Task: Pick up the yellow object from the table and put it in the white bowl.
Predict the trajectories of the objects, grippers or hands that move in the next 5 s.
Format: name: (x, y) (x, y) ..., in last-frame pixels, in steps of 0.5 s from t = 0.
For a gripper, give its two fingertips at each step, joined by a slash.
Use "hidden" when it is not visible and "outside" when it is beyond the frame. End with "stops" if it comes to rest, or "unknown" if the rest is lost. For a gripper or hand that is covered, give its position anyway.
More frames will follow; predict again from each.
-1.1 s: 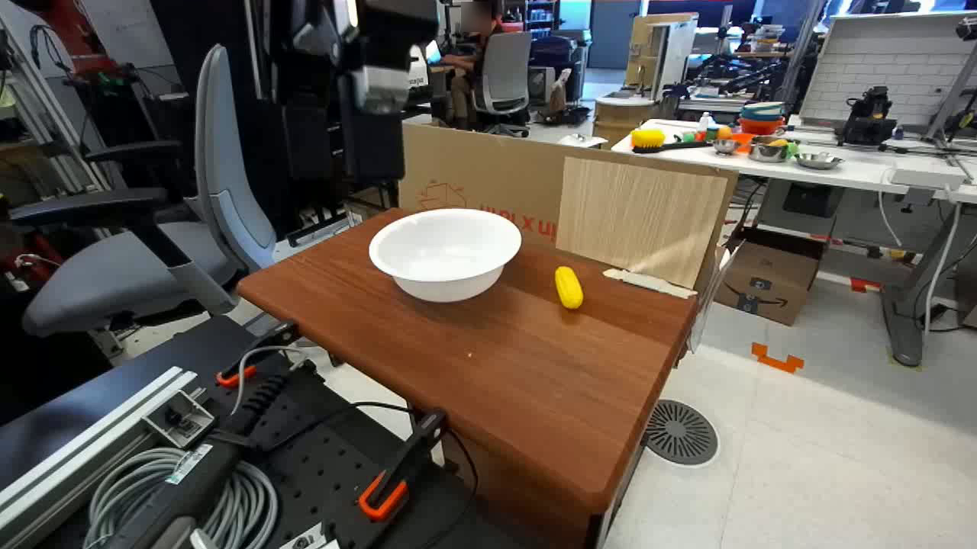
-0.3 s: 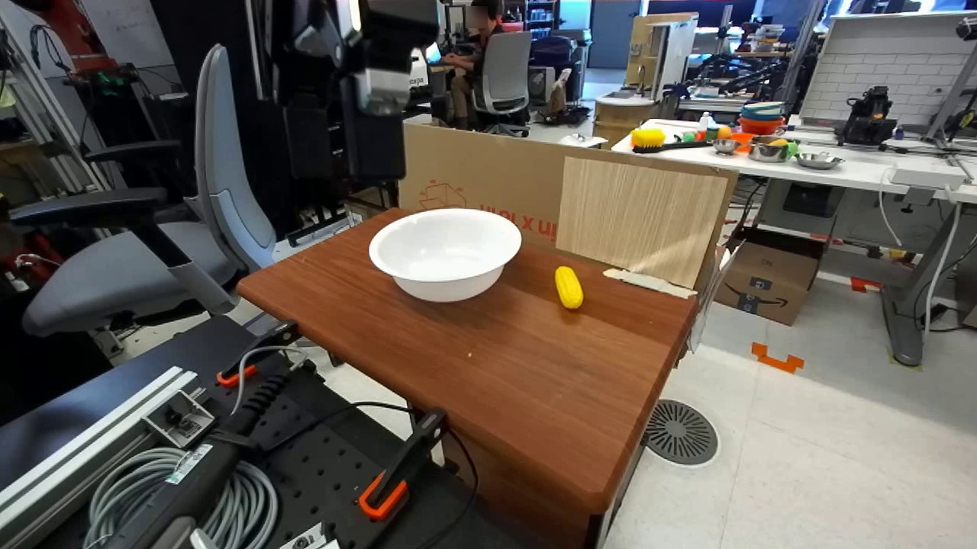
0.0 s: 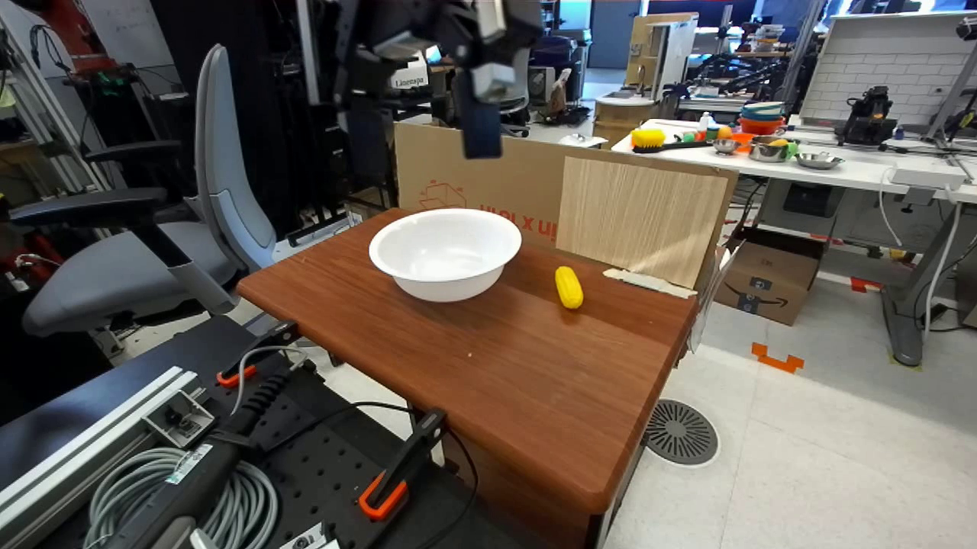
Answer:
yellow toy corn: (568, 287) (568, 287) (568, 287) (568, 287) (568, 287) (568, 287) (568, 287) (579, 292) (583, 264) (580, 219) (562, 193)
gripper: (487, 156)/(380, 173) (634, 185)/(516, 196) (644, 175)/(553, 187) (606, 214)/(530, 217) (629, 247)/(555, 245) (621, 251)/(554, 250) (610, 275)/(548, 272) (594, 285)/(566, 284) (618, 304)/(601, 303) (622, 278)/(605, 278) (573, 160)/(556, 163)

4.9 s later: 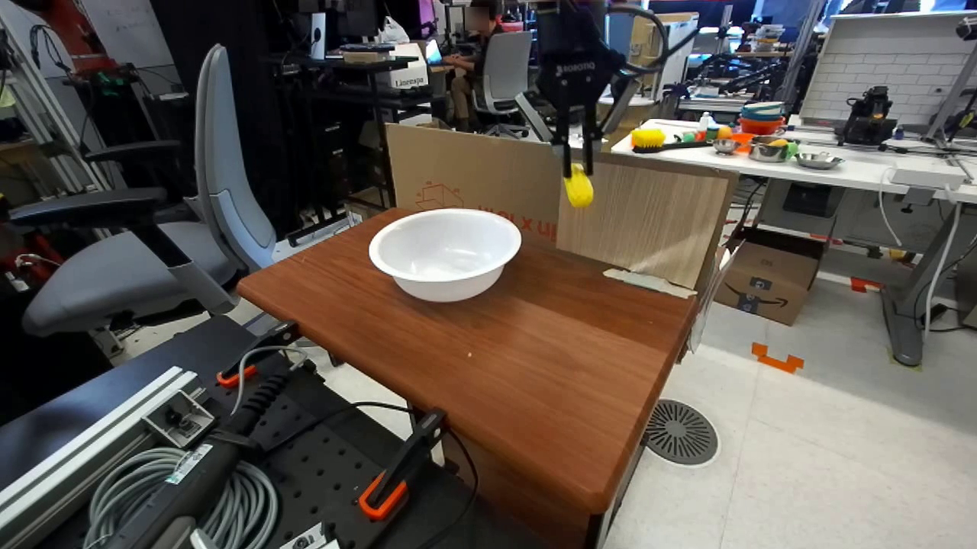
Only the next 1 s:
yellow toy corn: (579, 186) (517, 213) (456, 240)
gripper: (598, 189)/(581, 191) (491, 169)/(476, 171) (456, 228)/(441, 229)

